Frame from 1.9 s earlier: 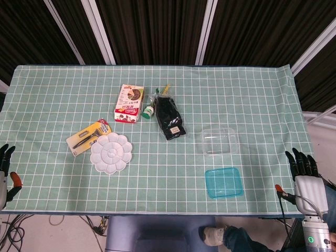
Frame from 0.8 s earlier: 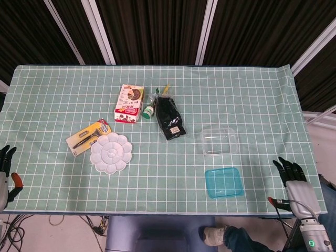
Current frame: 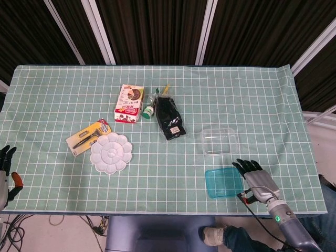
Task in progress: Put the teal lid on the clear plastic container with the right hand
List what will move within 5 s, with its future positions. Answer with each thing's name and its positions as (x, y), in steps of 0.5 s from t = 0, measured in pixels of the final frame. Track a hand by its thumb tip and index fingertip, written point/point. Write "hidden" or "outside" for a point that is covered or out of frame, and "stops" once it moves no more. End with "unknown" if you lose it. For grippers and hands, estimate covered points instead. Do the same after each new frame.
right robot hand: (242, 198)/(233, 163) (229, 201)/(217, 167) (227, 200)/(215, 166) (226, 199)/(215, 166) (228, 199)/(216, 166) (228, 199)/(216, 166) (228, 199)/(217, 166) (229, 199)/(218, 166) (228, 199)/(218, 166) stops

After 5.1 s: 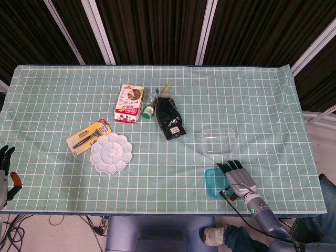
teal plastic lid: (223, 182) (223, 182) (222, 182) (222, 182) (222, 181) (222, 178) (220, 160) (219, 144) (221, 140) (220, 139) (218, 138)
left robot hand: (12, 173)/(14, 148) (12, 173)/(14, 148) (13, 173)/(15, 148) (13, 173)/(15, 148) (13, 173)/(15, 148) (13, 173)/(15, 148) (12, 173)/(15, 147) (10, 171)/(12, 146) (7, 170)/(9, 145) stops
right robot hand: (227, 197)/(217, 164) (227, 197)/(217, 163) (227, 198)/(217, 163) (226, 198)/(217, 163) (226, 198)/(217, 162) (226, 195)/(217, 158) (224, 177)/(216, 139) (222, 161)/(216, 124) (223, 155)/(218, 120) (221, 153)/(216, 120) (221, 152)/(214, 119)

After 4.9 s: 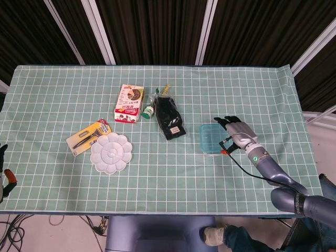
right robot hand: (221, 152)/(214, 119) (222, 153)/(215, 120) (224, 154)/(216, 121) (224, 155)/(215, 122) (224, 155)/(216, 123) (225, 156)/(217, 124) (227, 156)/(218, 126) (228, 155)/(220, 125) (229, 147)/(223, 126) (230, 142)/(229, 135) (233, 146)/(234, 143)

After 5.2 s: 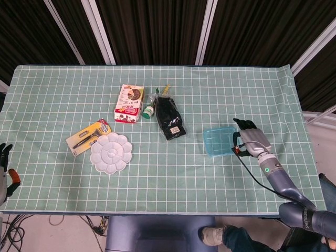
right robot hand: (235, 149)/(235, 145) (237, 150)/(237, 147) (236, 150)/(235, 147) (234, 148)/(234, 145) (229, 138)/(229, 135) (221, 131)/(222, 128) (222, 128)/(223, 126) (225, 128)/(225, 126) (226, 129)/(226, 127) (224, 130)/(225, 127) (219, 131)/(219, 127)

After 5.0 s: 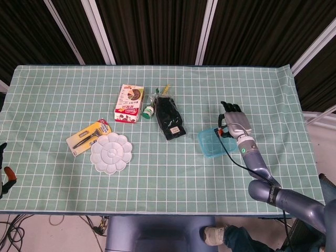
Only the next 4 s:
right robot hand: (219, 130)/(220, 127) (210, 136)/(210, 133) (206, 137)/(206, 134) (204, 137)/(204, 134) (203, 137)/(203, 135) (203, 137)/(203, 135) (202, 138)/(202, 136) (208, 138)/(208, 135) (228, 134)/(227, 105)

